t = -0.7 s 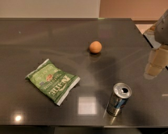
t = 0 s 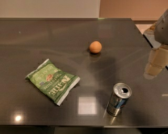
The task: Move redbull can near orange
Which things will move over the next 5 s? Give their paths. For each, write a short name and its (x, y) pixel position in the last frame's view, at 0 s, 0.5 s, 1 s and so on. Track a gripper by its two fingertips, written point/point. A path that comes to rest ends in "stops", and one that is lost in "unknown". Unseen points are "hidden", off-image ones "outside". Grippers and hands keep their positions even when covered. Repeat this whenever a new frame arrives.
Red Bull can: (119, 99) (119, 99) (119, 99) (119, 99) (119, 99) (119, 99) (117, 97) (114, 90) (109, 73) (104, 57) (102, 48)
robot gripper: (143, 34)/(147, 78) (138, 36)/(145, 82) (130, 45)/(147, 95) (123, 57)/(148, 110) (117, 66)/(148, 123) (113, 79)/(131, 117) (112, 81)/(122, 106) (110, 74)/(117, 94) (106, 58)/(109, 74) (102, 43)/(103, 55) (101, 35)/(101, 46)

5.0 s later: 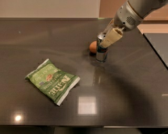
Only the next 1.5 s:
Red Bull can: (102, 48) (104, 46) (106, 45) (106, 45)
robot gripper: (101, 35)/(101, 46) (104, 35)/(103, 44) (105, 34)/(104, 43) (106, 34)/(104, 43)

